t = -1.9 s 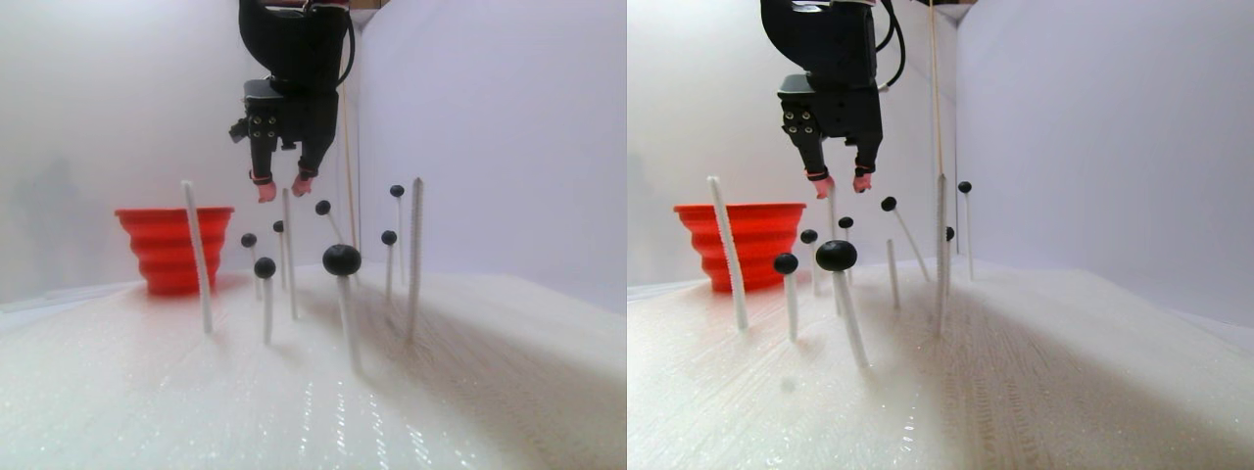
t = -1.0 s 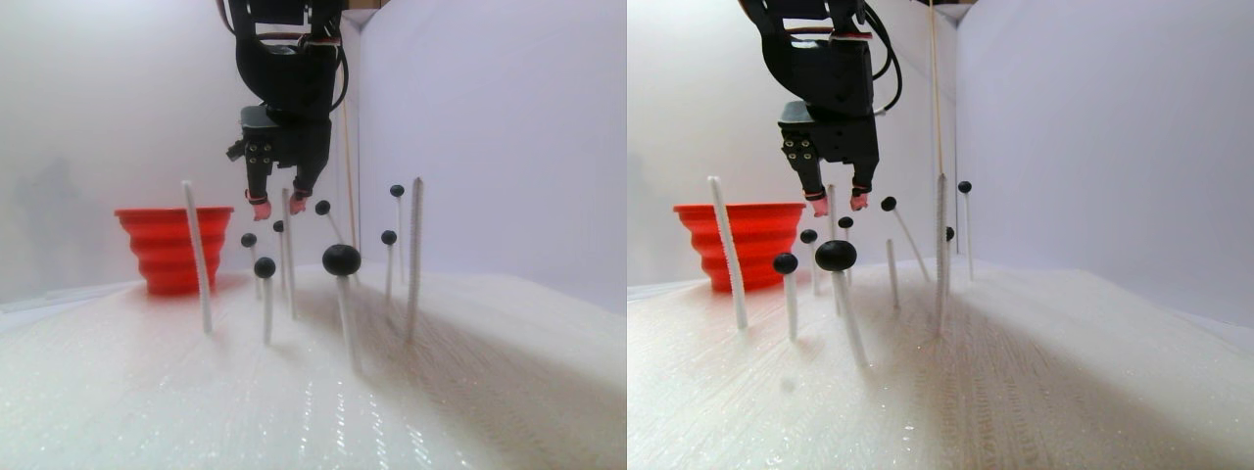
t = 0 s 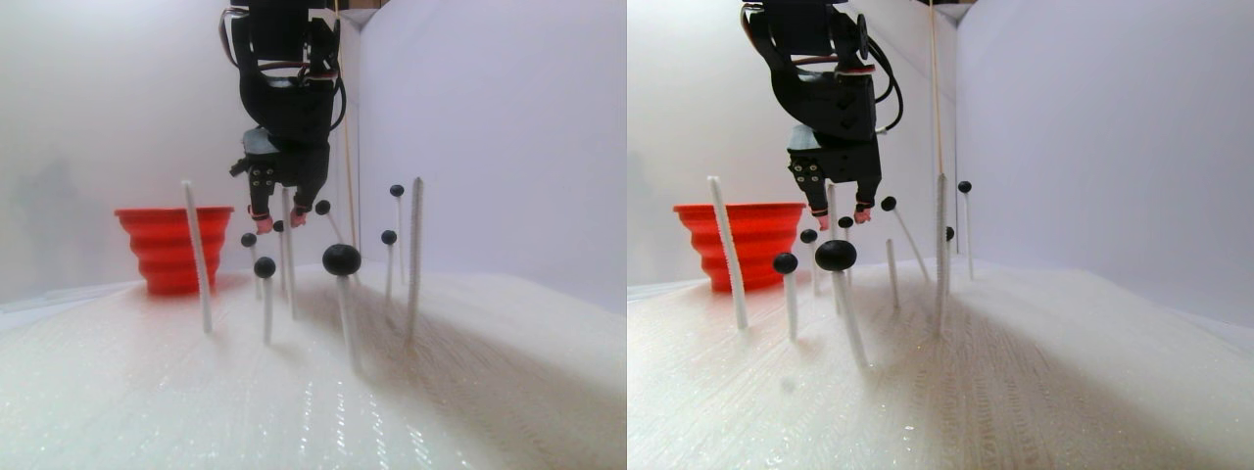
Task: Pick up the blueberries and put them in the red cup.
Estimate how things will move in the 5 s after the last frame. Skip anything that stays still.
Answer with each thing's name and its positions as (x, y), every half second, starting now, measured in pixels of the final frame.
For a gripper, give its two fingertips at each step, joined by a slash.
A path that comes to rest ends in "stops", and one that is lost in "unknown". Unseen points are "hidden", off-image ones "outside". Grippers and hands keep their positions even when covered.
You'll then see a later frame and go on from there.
blueberry: (278, 225) (278, 225) (280, 225) (280, 225) (278, 225) (278, 225) (270, 212) (247, 193) (221, 173) (198, 168) (190, 178)
black gripper with pink fingertips: (264, 229)/(298, 221) (268, 231)/(298, 225) (270, 229)/(296, 225) (270, 229)/(296, 225) (264, 231)/(294, 225) (266, 229)/(292, 225) (255, 216)/(284, 211) (232, 196)/(261, 192) (207, 175)/(235, 172) (182, 168)/(212, 168) (174, 180)/(204, 180)

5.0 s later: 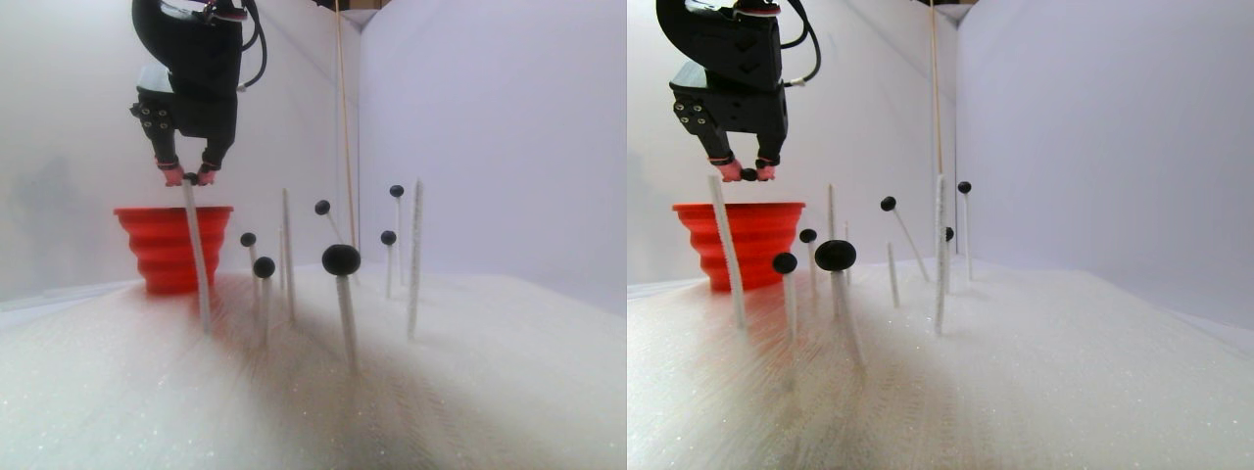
black gripper with pink fingertips: (174, 180)/(204, 180) (172, 190)/(200, 188) (169, 195)/(200, 193) (168, 197)/(203, 196) (182, 186)/(217, 185) (197, 175)/(230, 174) (213, 179)/(246, 178) (230, 187)/(263, 185) (241, 198)/(274, 194) (233, 215)/(266, 211) (233, 224)/(266, 219)

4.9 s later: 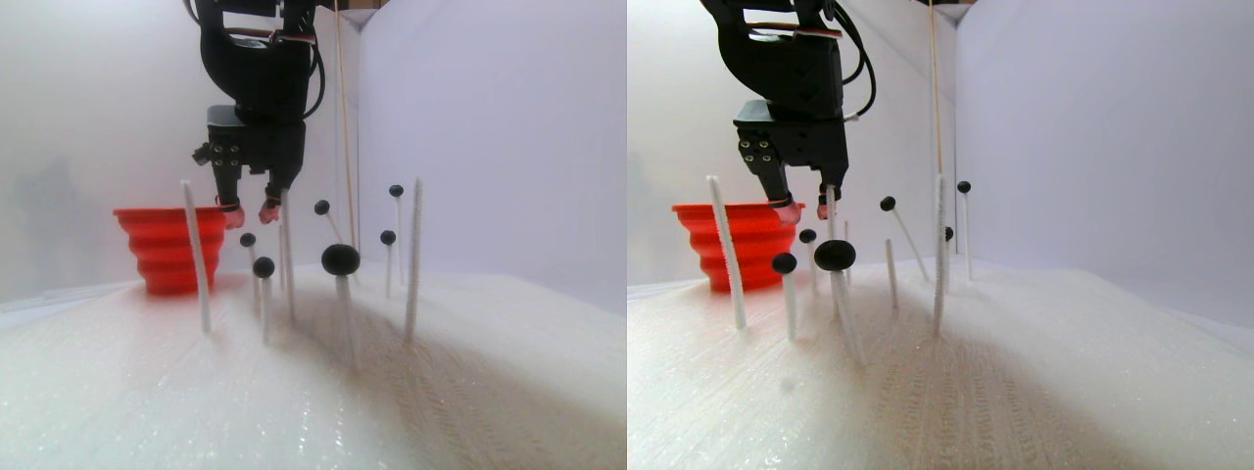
blueberry: (249, 239) (249, 239) (249, 239) (247, 239) (247, 236) (248, 233) (249, 229) (241, 211) (233, 194) (204, 178) (192, 170)
black gripper with pink fingertips: (233, 221)/(266, 217) (233, 233)/(266, 227) (230, 238)/(263, 232) (229, 244)/(263, 238) (230, 242)/(263, 236) (232, 238)/(263, 233) (233, 235)/(263, 229) (225, 216)/(255, 211) (217, 198)/(247, 194) (188, 180)/(219, 178) (176, 172)/(206, 170)

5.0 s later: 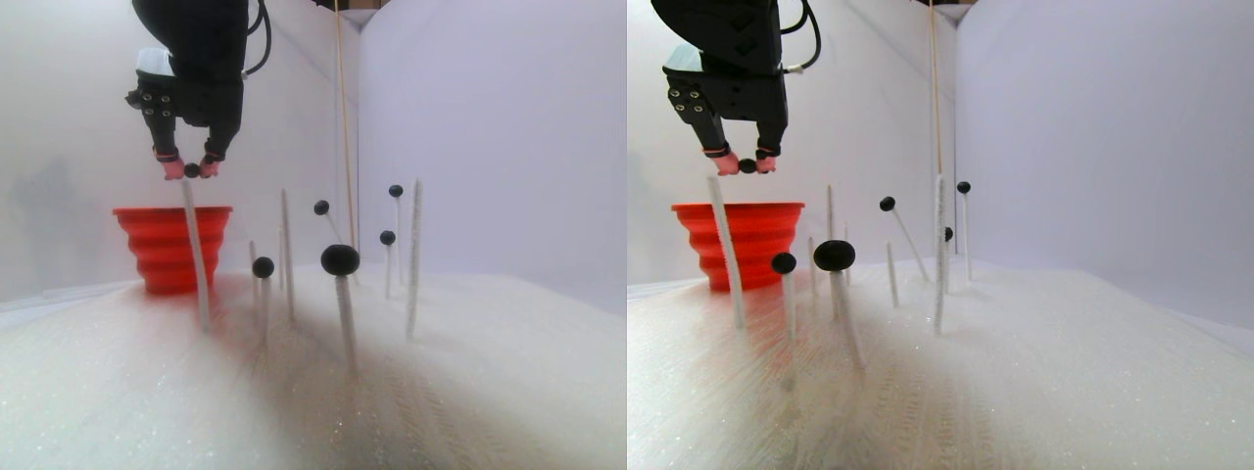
black gripper with pink fingertips: (176, 172)/(206, 170) (173, 181)/(205, 179) (170, 190)/(204, 188) (174, 192)/(209, 189) (187, 181)/(222, 178) (200, 170)/(235, 166) (214, 161)/(251, 159) (239, 172)/(274, 168) (257, 165)/(293, 160) (275, 158)/(312, 152) (294, 161)/(330, 153)

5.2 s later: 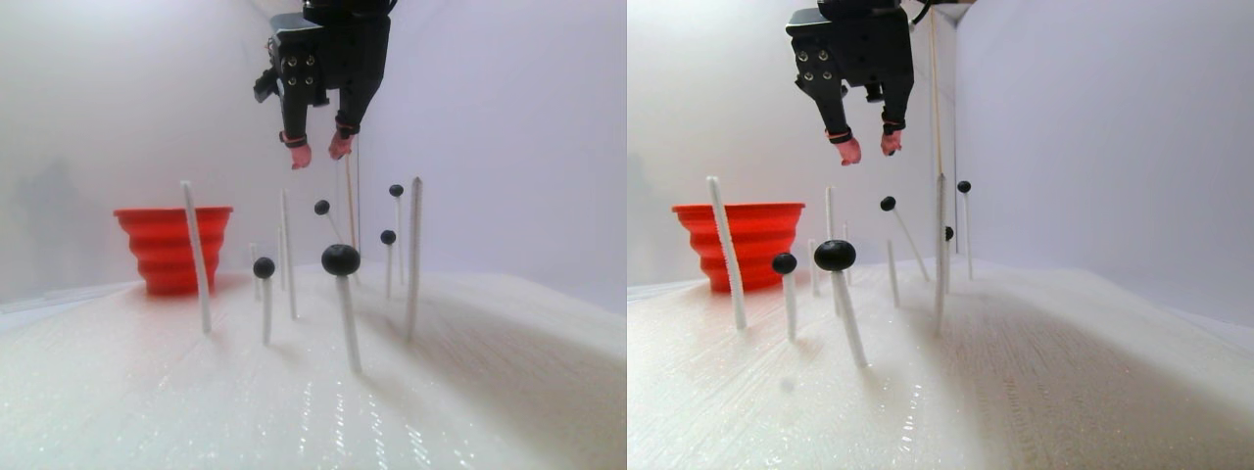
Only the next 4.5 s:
black gripper with pink fingertips: (302, 163)/(337, 155) (312, 181)/(345, 169) (312, 190)/(345, 178) (311, 198)/(342, 184) (310, 206)/(339, 191) (310, 211)/(338, 195) stops

